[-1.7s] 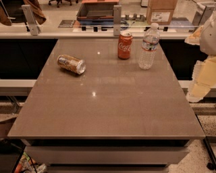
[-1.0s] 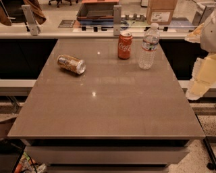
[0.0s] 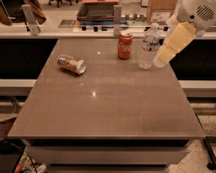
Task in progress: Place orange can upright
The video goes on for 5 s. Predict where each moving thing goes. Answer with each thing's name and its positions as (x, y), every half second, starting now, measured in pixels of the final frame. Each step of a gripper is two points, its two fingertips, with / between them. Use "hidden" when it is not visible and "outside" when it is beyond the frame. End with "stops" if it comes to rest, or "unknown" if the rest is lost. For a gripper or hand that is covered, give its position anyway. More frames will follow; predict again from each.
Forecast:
robot gripper: (157, 65)/(159, 25) (140, 51)/(146, 14) (130, 43)/(137, 8) (123, 38)/(130, 4) (110, 40)/(119, 6) (95, 44)/(106, 12) (80, 48)/(93, 17) (71, 53)/(88, 26) (65, 60)/(89, 35) (61, 66)/(88, 43) (60, 70)/(87, 48)

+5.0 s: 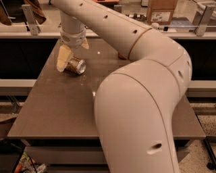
orange can: (72, 64) (72, 64) (72, 64) (71, 63) (71, 63) (72, 61) (74, 60) (76, 58) (76, 51) (74, 45) (70, 44)
robot gripper: (60, 70)/(87, 48) (65, 69)/(81, 55) (67, 69)/(78, 58) (68, 68)/(77, 57) (67, 69)/(77, 57) (68, 67)/(78, 56) (70, 66)/(78, 55) (71, 64)/(79, 53) (71, 58)/(77, 47) (69, 52)/(75, 40) (64, 51)/(70, 38)

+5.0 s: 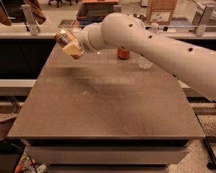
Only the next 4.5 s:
orange can: (70, 44) (64, 45) (60, 50) (57, 57) (54, 61) (53, 64) stops
robot gripper: (64, 51)/(70, 38) (59, 52)/(66, 39) (55, 57)/(62, 43) (52, 64)/(59, 50) (49, 68)/(57, 56) (48, 71)/(56, 59) (47, 71)/(56, 59) (47, 71)/(55, 59) (44, 77)/(61, 56) (41, 83)/(66, 53)

